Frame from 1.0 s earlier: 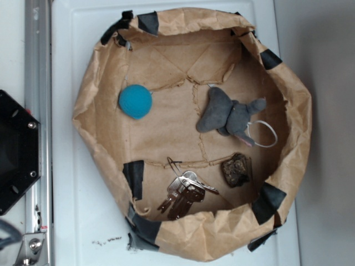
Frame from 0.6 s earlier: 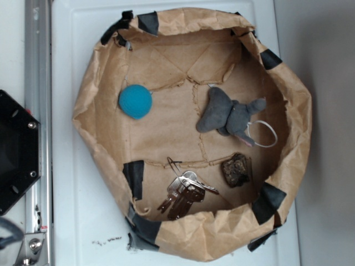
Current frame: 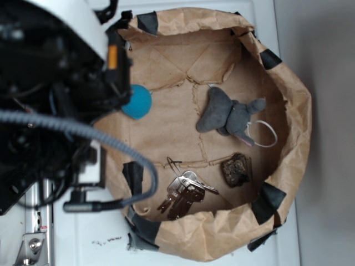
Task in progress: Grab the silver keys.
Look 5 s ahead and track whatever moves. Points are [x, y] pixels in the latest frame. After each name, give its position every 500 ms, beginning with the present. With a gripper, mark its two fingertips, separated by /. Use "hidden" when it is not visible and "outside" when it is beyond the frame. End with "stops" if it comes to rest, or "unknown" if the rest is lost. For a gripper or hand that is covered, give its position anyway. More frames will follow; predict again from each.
black robot gripper: [83, 95]/[80, 139] [134, 90]/[137, 131] [167, 104]/[170, 143] [184, 113]/[184, 151] [204, 116]/[195, 154] [214, 129]/[193, 161] [218, 141]/[193, 169] [217, 141]/[193, 168] [204, 148]/[183, 171] [197, 152]/[191, 160] [207, 139]/[201, 146]

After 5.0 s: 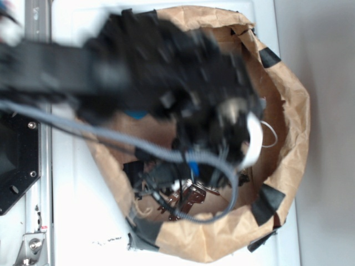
silver keys: [185, 194] [185, 194] [185, 194] [185, 194] [185, 194] [185, 194] [185, 194] [185, 194] [186, 193] [187, 153] [176, 109]
black robot gripper: [207, 139]/[201, 146] [175, 103]/[167, 113] [205, 108]/[187, 131] [206, 136]/[183, 163] [205, 147]/[182, 173] [209, 148]/[186, 172] [209, 148]/[186, 172] [200, 156]/[191, 166] [195, 156]/[190, 162] [197, 123]/[192, 129] [184, 80]/[177, 87]

